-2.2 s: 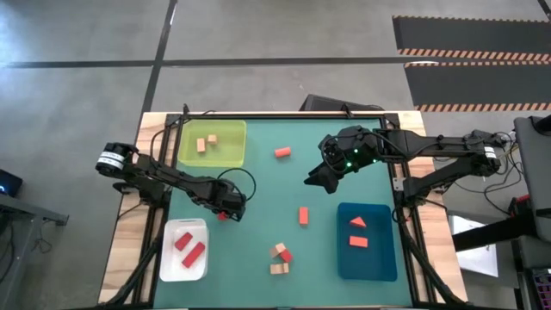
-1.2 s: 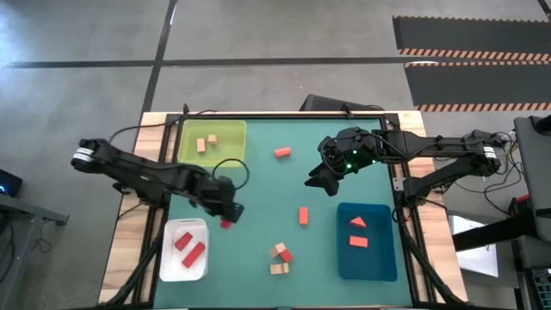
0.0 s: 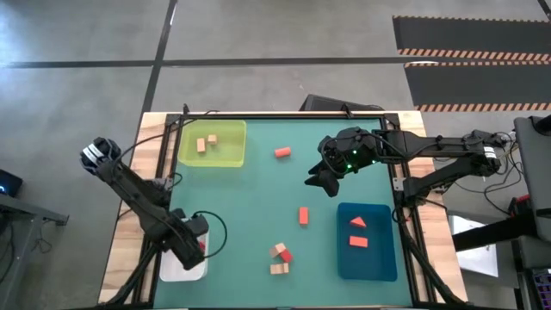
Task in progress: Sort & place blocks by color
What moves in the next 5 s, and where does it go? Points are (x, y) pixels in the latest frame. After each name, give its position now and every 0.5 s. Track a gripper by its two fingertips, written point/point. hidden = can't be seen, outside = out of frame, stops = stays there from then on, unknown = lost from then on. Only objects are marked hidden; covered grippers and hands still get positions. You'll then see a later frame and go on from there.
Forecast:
robot's left gripper: (190, 239)/(193, 246) (191, 239)/(195, 245) (190, 237)/(195, 246) (195, 247)/(200, 256) (221, 219)/(225, 227) (232, 188)/(233, 198) (229, 181)/(229, 192) stops
robot's right gripper: (305, 183)/(308, 174) (305, 183)/(308, 174) (305, 183)/(308, 174) (305, 182)/(309, 175) (294, 184)/(300, 179) (286, 197)/(296, 195) (296, 218)/(309, 217) (297, 213)/(310, 211) (297, 217)/(309, 215) (298, 217)/(304, 215) (297, 216)/(304, 214)

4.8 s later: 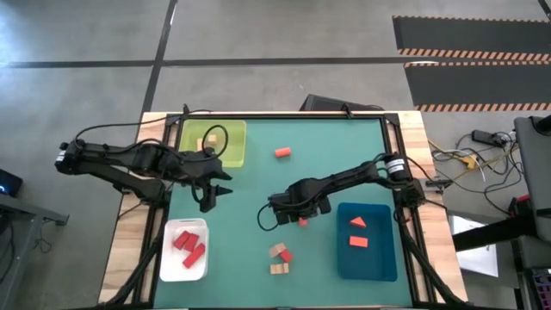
orange rectangular block: (302, 217) (306, 212) (327, 224) (354, 231) (370, 228) (374, 231) stops
robot's right gripper: (298, 217)/(304, 216) (300, 212)/(307, 211) (324, 225)/(331, 223) (348, 236)/(356, 234) (359, 232)/(366, 232) (373, 232)/(380, 232) (371, 233)/(381, 232) (356, 231)/(366, 231) (333, 200)/(341, 200) (314, 195)/(320, 193) (289, 215)/(291, 209)

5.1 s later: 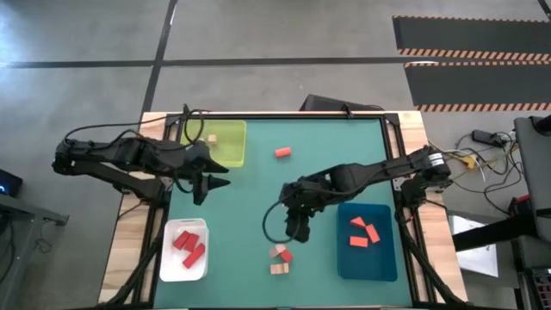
plain wooden block: (277, 250) (277, 250) hidden hidden hidden hidden hidden hidden hidden hidden (257, 194)
robot's right gripper: (286, 220)/(288, 213) (276, 247)/(276, 237) (277, 254)/(276, 239) (277, 254)/(276, 239) (276, 255)/(274, 240) (274, 245)/(273, 232) (273, 246)/(274, 232) (280, 246)/(281, 234) (278, 245)/(278, 238) (274, 230)/(276, 223) (259, 199)/(262, 192)

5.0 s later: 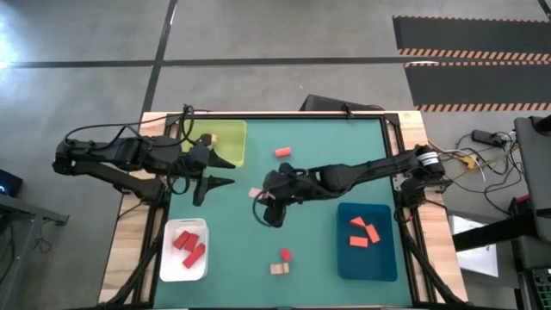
plain wooden block: (257, 194) (256, 175) (262, 161) (261, 160) (260, 159) (260, 158) hidden hidden hidden hidden (223, 136)
robot's left gripper: (235, 168)/(234, 180) (242, 164)/(241, 176) (256, 153)/(256, 164) (263, 153)/(264, 163) (263, 154)/(264, 161) (261, 149)/(262, 156) (248, 132)/(251, 138) (233, 122)/(238, 126) (224, 130)/(228, 134) stops
robot's right gripper: (259, 199)/(262, 192) (256, 182)/(258, 175) (261, 168)/(261, 161) (260, 168)/(261, 162) (260, 169)/(260, 159) (263, 173)/(265, 161) (291, 165)/(296, 155) stops

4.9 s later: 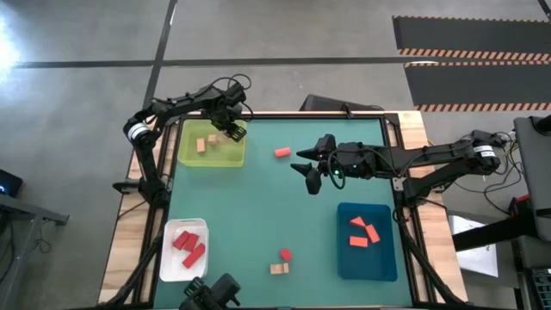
robot's left gripper: (225, 132)/(230, 136) (226, 132)/(231, 136) (226, 132)/(230, 136) (225, 132)/(230, 136) (223, 130)/(231, 137) (222, 119)/(232, 126) (229, 126)/(236, 137) (228, 133)/(236, 142) (228, 138)/(236, 145) (230, 141)/(237, 149) (232, 142)/(239, 150)
robot's right gripper: (291, 164)/(296, 154) (291, 164)/(297, 153) (291, 163)/(297, 153) (291, 163)/(297, 153) (291, 163)/(297, 153) (295, 160)/(301, 153) (293, 153)/(299, 146) (287, 152)/(292, 143) (282, 153)/(282, 142) stops

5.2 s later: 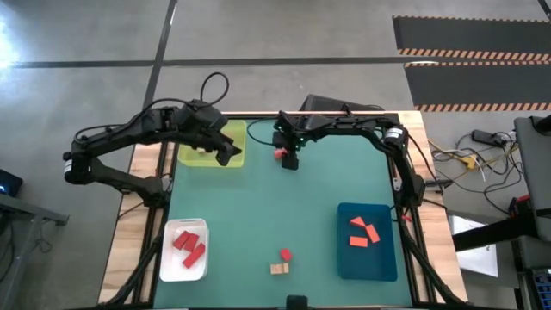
robot's right gripper: (282, 156)/(283, 147) (282, 162)/(283, 155) (281, 159)/(282, 154) (282, 159)/(286, 155) (285, 189)/(291, 186) (304, 223)/(311, 221) (337, 247)/(344, 245) (351, 253)/(359, 251) (354, 249)/(361, 247) (347, 239)/(354, 239) (347, 238)/(354, 238)

